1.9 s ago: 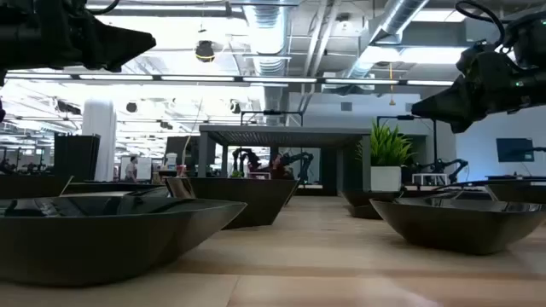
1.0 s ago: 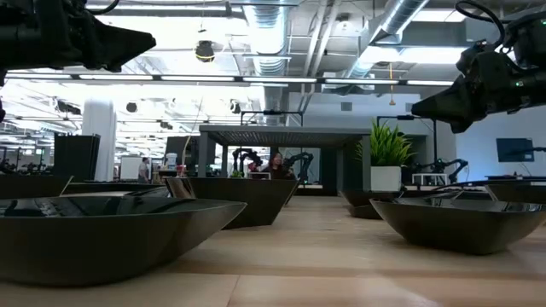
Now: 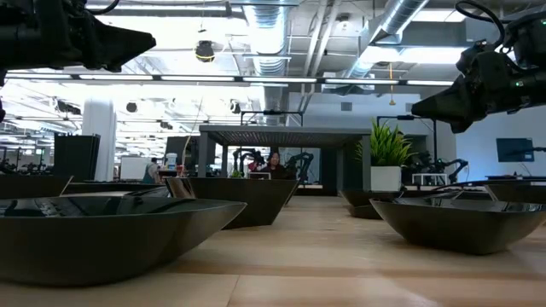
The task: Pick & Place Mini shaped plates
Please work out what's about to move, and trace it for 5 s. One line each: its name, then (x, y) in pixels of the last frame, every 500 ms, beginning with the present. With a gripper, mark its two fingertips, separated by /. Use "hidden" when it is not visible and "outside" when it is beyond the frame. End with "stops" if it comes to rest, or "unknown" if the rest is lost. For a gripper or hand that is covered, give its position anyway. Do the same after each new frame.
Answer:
robot's left gripper: (155, 43)/(152, 40) (155, 43)/(152, 40) (155, 43)/(152, 40) (155, 43)/(152, 40) (155, 43)/(152, 40) (155, 43)/(152, 40) (155, 43)/(152, 40) (155, 43)/(152, 40) (155, 41)/(152, 38) (153, 28)/(150, 24) (143, 1)/outside

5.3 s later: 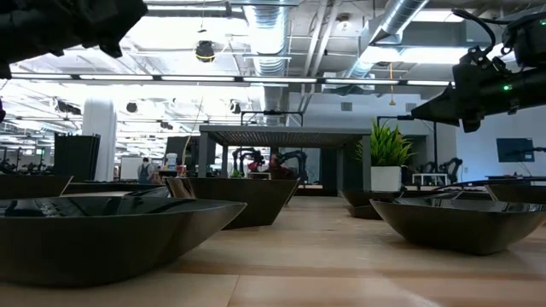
robot's left gripper: (147, 8)/(142, 2) (157, 29)/(154, 23) (160, 22)/(157, 16) (181, 51)/(176, 46) (184, 78)/(181, 74) (168, 108)/(167, 103) (160, 139)/(162, 136) (152, 145)/(150, 140) (149, 132)/(143, 125) (135, 46)/(115, 31) (151, 93)/(132, 80)

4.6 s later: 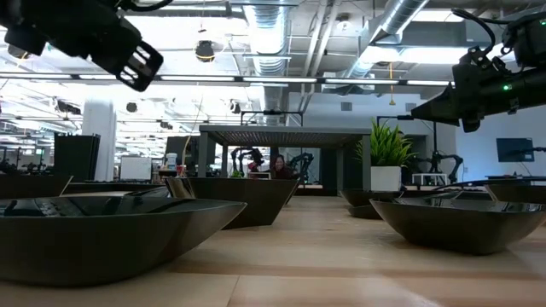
black mini plate: (370, 200) (370, 200) (370, 200) (370, 200) (370, 200) (370, 200) (370, 200) (371, 200) (360, 194) (306, 129) (257, 81)
robot's left gripper: (137, 43)/(116, 27) (156, 88)/(137, 76) (158, 86)/(139, 73) (179, 68)/(163, 58) (171, 41)/(154, 29) (164, 51)/(148, 40) (175, 57)/(161, 47) (175, 57)/(162, 47) (175, 56)/(162, 46) (174, 36)/(160, 25) outside
robot's right gripper: (411, 115)/(413, 116) (410, 111)/(412, 114) (408, 86)/(408, 90) (420, 5)/(415, 12) (342, 39)/(341, 42) (321, 106)/(323, 111) (343, 181)/(349, 178) (348, 196)/(356, 195) (351, 203)/(352, 203) (289, 111)/(289, 111) (243, 56)/(244, 56)

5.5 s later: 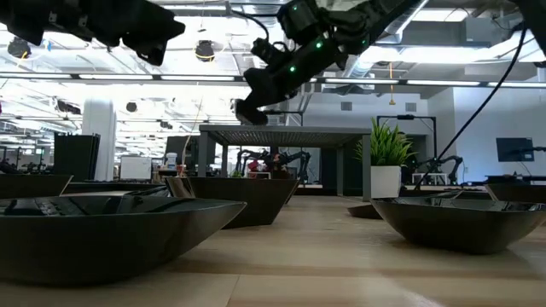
black teardrop mini plate: (143, 192) (143, 192) (143, 192) (145, 192) (147, 192) (150, 192) (172, 140) (240, 66) (276, 84) (289, 108) (285, 110)
robot's left gripper: (183, 28)/(173, 19) (183, 27)/(173, 18) (182, 30)/(172, 21) (165, 120)/(158, 115) (157, 182)/(159, 183) (152, 193)/(154, 195) (173, 157)/(173, 157) (238, 42)/(238, 42) (291, 94)/(291, 94) (291, 99)/(291, 99) (282, 103)/(282, 103)
robot's right gripper: (242, 108)/(242, 108) (240, 116)/(244, 115) (244, 37)/(249, 40) (335, 27)/(336, 33) (331, 68)/(335, 70) (330, 67)/(334, 69) (330, 67)/(334, 69) (326, 62)/(331, 64) (338, 68)/(341, 69) (341, 63)/(344, 65) (341, 63)/(344, 65)

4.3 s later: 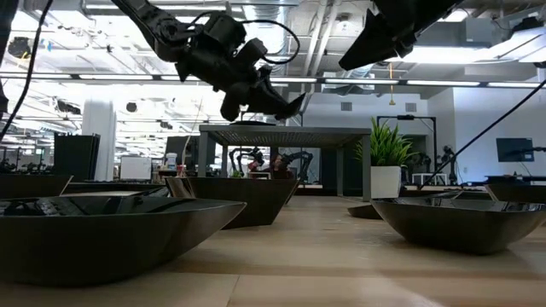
black mini plate: (252, 125) (252, 125) (252, 125) (252, 125) (252, 125) (252, 125) (252, 125) (251, 125) (243, 118) (233, 114) (232, 122)
black teardrop mini plate: (290, 107) (286, 109) (283, 111) (281, 114) (282, 123) stops
robot's left gripper: (289, 107)/(289, 107) (284, 103)/(284, 103) (286, 96)/(286, 96) (280, 110)/(280, 110) (281, 112)/(280, 113) (263, 72)/(263, 73) (239, 121)/(238, 123) (246, 124)/(244, 127) (238, 117)/(238, 117) (233, 112)/(233, 113) (237, 111)/(236, 112)
robot's right gripper: (341, 63)/(344, 65) (341, 63)/(344, 65) (341, 64)/(344, 65) (341, 64)/(344, 65) (318, 66)/(323, 67) (279, 96)/(287, 90) (257, 116)/(266, 107) (263, 121)/(272, 113) (265, 122)/(272, 114) (266, 112)/(273, 104) (276, 121)/(277, 121)

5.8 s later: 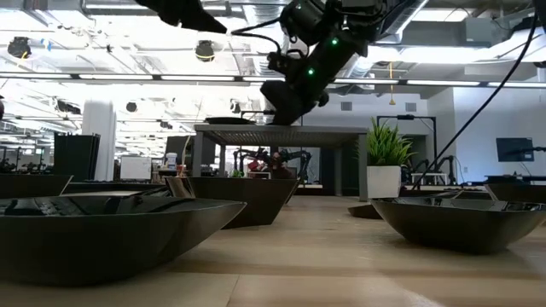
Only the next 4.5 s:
robot's left gripper: (224, 31)/(224, 32) (227, 38)/(227, 39) (227, 40)/(227, 41) (227, 41)/(227, 41) (227, 41)/(227, 41) (219, 44)/(217, 44) (200, 44)/(195, 41) (188, 71)/(183, 70) (190, 68)/(186, 67) (192, 66)/(187, 65)
robot's right gripper: (270, 127)/(270, 127) (261, 121)/(261, 121) (251, 113)/(251, 113) (262, 123)/(262, 123) (267, 126)/(267, 126) (274, 64)/(274, 65) (327, 121)/(326, 122) (441, 182)/(432, 176) (440, 211)/(432, 205) (420, 205)/(420, 204)

